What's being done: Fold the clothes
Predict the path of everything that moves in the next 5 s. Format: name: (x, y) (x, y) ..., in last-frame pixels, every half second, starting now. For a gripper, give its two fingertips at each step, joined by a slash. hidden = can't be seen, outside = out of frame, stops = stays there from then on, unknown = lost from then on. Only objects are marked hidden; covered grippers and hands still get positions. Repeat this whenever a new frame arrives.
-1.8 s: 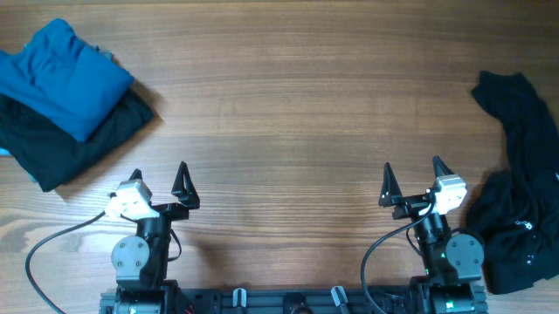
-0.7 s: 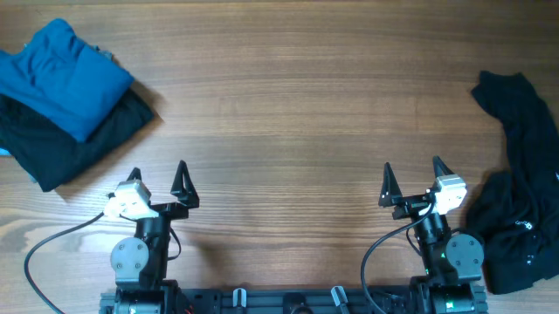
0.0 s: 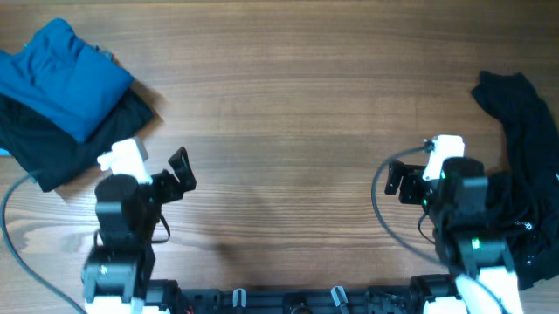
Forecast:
black shirt with white logo: (521, 188) (517, 188) (483, 180) (381, 157) (375, 158) (321, 130) (270, 105) (259, 113) (247, 122) (255, 131) (262, 128)
robot's left gripper: (140, 163)/(183, 152) (147, 158)/(190, 146) (146, 154)/(189, 142) (168, 143)/(207, 134) (259, 159)/(287, 154) (186, 62)/(213, 41) (273, 163)/(289, 154) (198, 185)/(198, 185) (175, 191)/(175, 191) (175, 195)/(175, 195) (178, 207)/(194, 195)
robot's right gripper: (392, 162)/(437, 165) (469, 192)/(495, 220) (413, 175)/(414, 175) (298, 146)/(334, 138) (390, 140)/(429, 156) (415, 152)/(453, 172) (410, 158)/(448, 177) (383, 148)/(412, 159) (365, 139)/(378, 145) (397, 165)/(398, 166) (414, 178)/(415, 178)

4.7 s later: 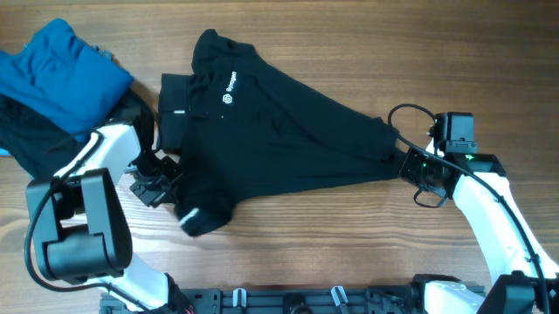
black shirt with white logo: (258, 135) (265, 124) (273, 112) (284, 105) (308, 113) (342, 57) (354, 64) (354, 68) (311, 88) (311, 96) (301, 125)
robot's left gripper: (177, 203)/(178, 202) (190, 206)/(211, 194) (204, 201)/(204, 201) (124, 82)/(124, 82) (132, 30)/(132, 30) outside (234, 92)/(246, 88) (260, 79)/(260, 79) (177, 104)/(206, 80) (246, 143)/(246, 142) (191, 182)/(191, 182)
robot's right gripper: (411, 172)/(411, 172) (414, 178)/(415, 178) (410, 178)/(411, 179) (469, 94)/(470, 95) (513, 24)/(514, 25) outside (464, 132)/(464, 132) (466, 131)/(466, 132) (442, 122)/(443, 122) (444, 127)/(446, 127) (428, 201)/(429, 201)

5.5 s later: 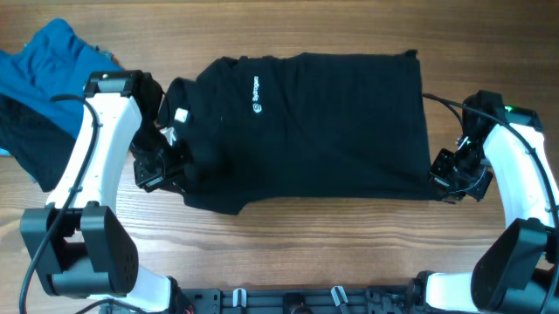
black shirt with white logo: (301, 131) (310, 118) (309, 116) (308, 117) (309, 144) (301, 155) (301, 155) (301, 154) (299, 163) (297, 172) (295, 183)
robot's left gripper: (189, 193)/(189, 193) (215, 122)/(215, 122) (188, 130)/(216, 118) (189, 164)/(218, 151) (190, 197)/(190, 197) (176, 133)/(204, 120) (235, 102)/(258, 96) (246, 91)/(249, 91) (249, 114)/(252, 114) (240, 142)/(251, 139) (234, 140)/(261, 132)
robot's right gripper: (442, 196)/(442, 196) (436, 137)/(437, 137) (417, 120)/(445, 133) (411, 156)/(431, 165) (433, 198)/(435, 199) (435, 159)/(461, 172) (431, 155)/(458, 169) (435, 128)/(462, 142) (403, 87)/(423, 97) (430, 130)/(431, 131) (436, 162)/(437, 163)

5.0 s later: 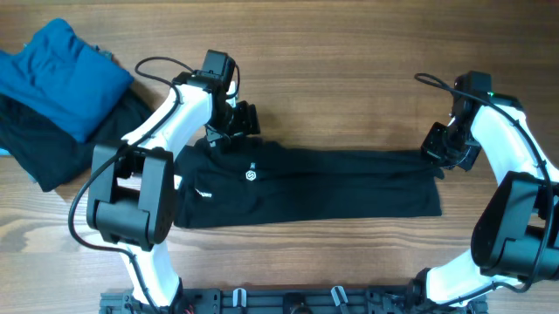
black shirt with white logo: (294, 184) (294, 184) (294, 183) (282, 170) (285, 170) (291, 169) (298, 168) (302, 167) (301, 169) (297, 176) (296, 186)
robot's left gripper: (234, 141)/(261, 133) (247, 136)/(259, 134) (252, 135)/(252, 135) (228, 74)/(228, 74) (217, 70)/(242, 64) (236, 88)/(246, 85) (228, 72)/(229, 72) (210, 93)/(210, 93) (210, 93)/(210, 93) (211, 110)/(211, 110) (207, 169)/(207, 169)
robot's right gripper: (436, 162)/(437, 163) (436, 164)/(437, 164) (436, 164)/(437, 165) (437, 155)/(438, 156) (441, 141)/(441, 141) (440, 143)/(441, 143) (441, 127)/(445, 130) (429, 107)/(444, 114) (401, 106)/(407, 109) (444, 116)/(445, 116) (451, 152)/(452, 152)

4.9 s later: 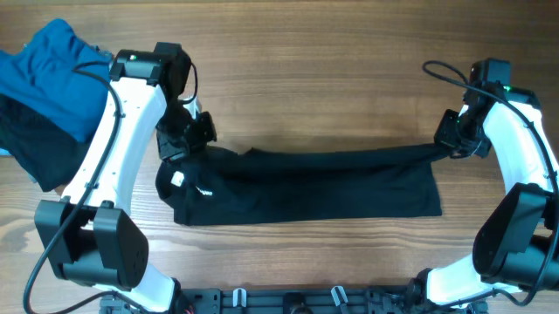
black shirt with white logo: (295, 186) (299, 188) (299, 188) (303, 188) (304, 188) (304, 184) (304, 168) (303, 152) (300, 151) (299, 151) (314, 148)
robot's left gripper: (210, 162)/(210, 162) (204, 190)/(204, 190) (202, 189)/(224, 182) (242, 206)/(256, 204) (267, 170)/(267, 170) (219, 182)/(238, 179) (208, 191)/(226, 185) (205, 148)/(225, 139) (189, 146)/(217, 132) (187, 154)/(217, 139) (187, 156)/(217, 141)
robot's right gripper: (452, 146)/(452, 146) (442, 174)/(449, 176) (433, 174)/(456, 183) (432, 173)/(456, 183) (433, 173)/(456, 182) (432, 172)/(456, 181) (408, 173)/(434, 182) (409, 139)/(422, 145) (403, 148)/(426, 149) (405, 147)/(429, 147) (436, 135)/(437, 136)

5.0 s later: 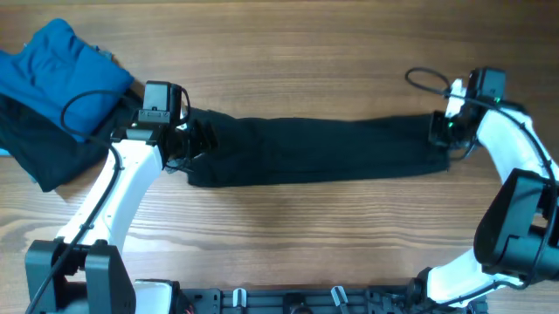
black shirt with white logo: (314, 148) (293, 148) (284, 148) (284, 148) (284, 148) (280, 149) (264, 151) (266, 147) (270, 144) (271, 144) (292, 137)
robot's left gripper: (187, 156)/(217, 141) (187, 156)/(217, 141) (187, 156)/(218, 141) (187, 156)/(218, 141) (173, 155)/(207, 140) (207, 152)/(224, 144) (174, 141)/(174, 141) (264, 126)/(268, 125) (278, 123)/(302, 123) (221, 105)/(249, 96) (206, 175)/(233, 166)
robot's right gripper: (436, 135)/(437, 136) (369, 124)/(371, 125) (329, 132)/(330, 132) (304, 132)/(330, 138) (328, 129)/(356, 136) (333, 128)/(362, 134) (375, 130)/(406, 139) (390, 134)/(422, 144) (371, 132)/(400, 138) (271, 159)/(283, 153) (303, 146)/(321, 146)

